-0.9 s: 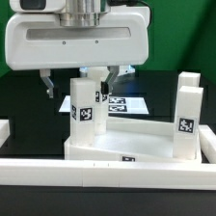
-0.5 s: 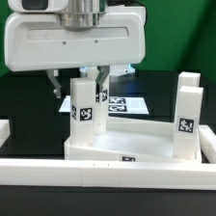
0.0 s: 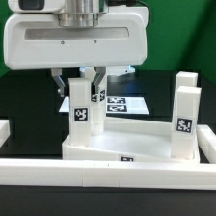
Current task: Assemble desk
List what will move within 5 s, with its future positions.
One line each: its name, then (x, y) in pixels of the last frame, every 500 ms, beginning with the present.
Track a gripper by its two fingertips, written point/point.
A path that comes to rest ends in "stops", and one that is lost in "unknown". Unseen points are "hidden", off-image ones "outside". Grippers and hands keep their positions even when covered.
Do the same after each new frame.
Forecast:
gripper: (68, 95)/(87, 94) (70, 94)/(87, 95) (74, 93)/(85, 97) (72, 92)/(88, 99) (67, 92)/(102, 97) (61, 94)/(104, 95) (59, 96)/(100, 93) (69, 95)/(87, 93) (70, 94)/(89, 94) (71, 93)/(88, 95) (73, 92)/(89, 95)

